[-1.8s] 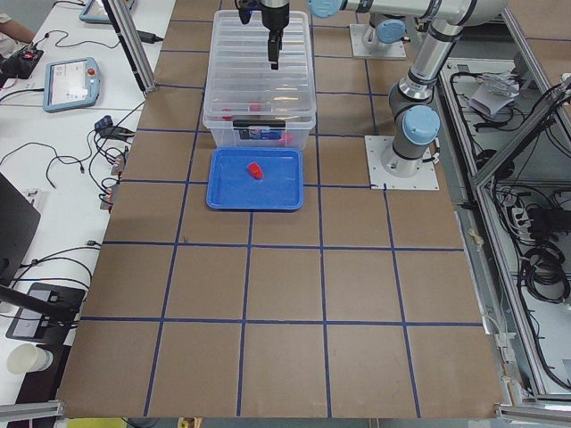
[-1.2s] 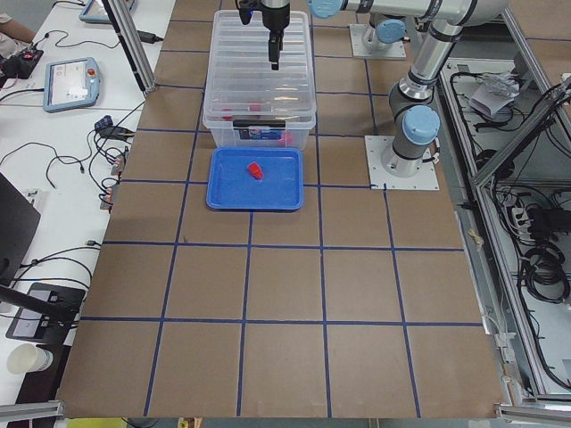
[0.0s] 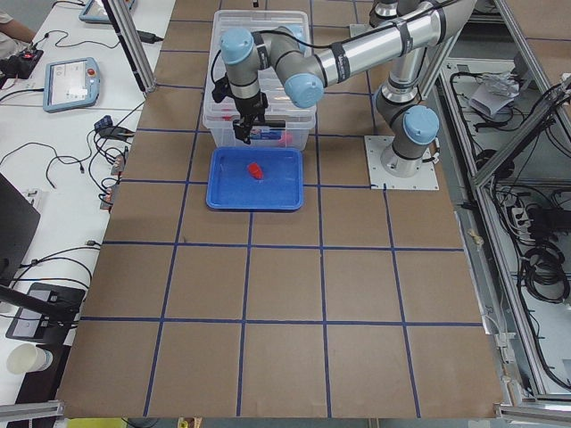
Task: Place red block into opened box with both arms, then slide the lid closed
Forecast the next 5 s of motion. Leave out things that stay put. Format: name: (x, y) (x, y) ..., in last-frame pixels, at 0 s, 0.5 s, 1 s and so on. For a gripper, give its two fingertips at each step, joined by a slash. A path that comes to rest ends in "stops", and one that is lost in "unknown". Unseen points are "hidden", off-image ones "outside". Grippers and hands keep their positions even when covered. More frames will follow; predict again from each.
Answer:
red block: (255, 170) (255, 170) (255, 170) (255, 170) (255, 169) (255, 167) (255, 165) (250, 148) (252, 128) (255, 107) (258, 96)
clear ribbed plastic lid: (260, 62) (260, 62) (260, 62) (260, 62) (261, 57) (261, 49) (261, 41) (261, 32) (261, 29) stops
left gripper: (247, 144)/(238, 137) (244, 166)/(238, 159) (244, 178)/(242, 170) (245, 182)/(247, 173) (246, 180)/(249, 172) (246, 176)/(249, 170) (246, 171)/(249, 167) (242, 155)/(244, 150) (245, 135)/(246, 130) (249, 114)/(249, 109) (253, 103)/(252, 98)

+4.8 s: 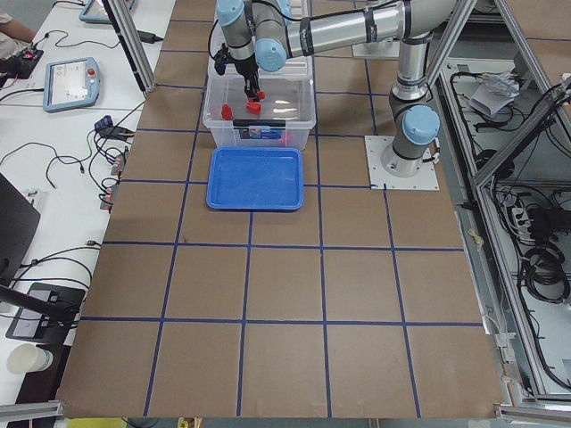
red block: (258, 94) (258, 101) (258, 109) (259, 115) (260, 119) hidden hidden hidden hidden hidden hidden
left gripper: (252, 101)/(252, 95) (253, 108)/(252, 103) (253, 116)/(253, 111) (254, 122)/(254, 116) (254, 124)/(254, 118) (251, 123)/(251, 115) (249, 118)/(248, 110) (250, 102)/(247, 95) (252, 76)/(249, 68) (255, 68)/(253, 61) (256, 67)/(254, 60)

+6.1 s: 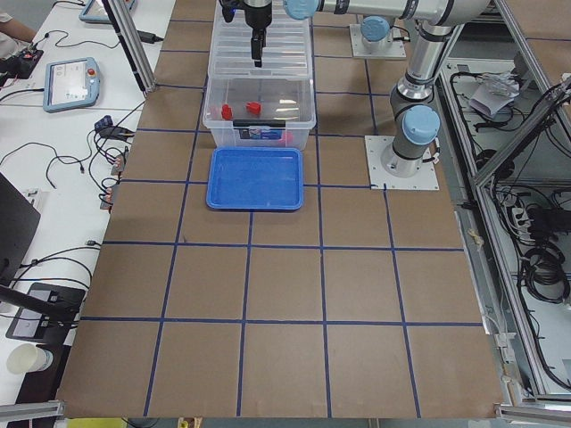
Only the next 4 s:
clear ribbed plastic lid: (261, 27) (261, 34) (261, 42) (261, 54) (260, 62) stops

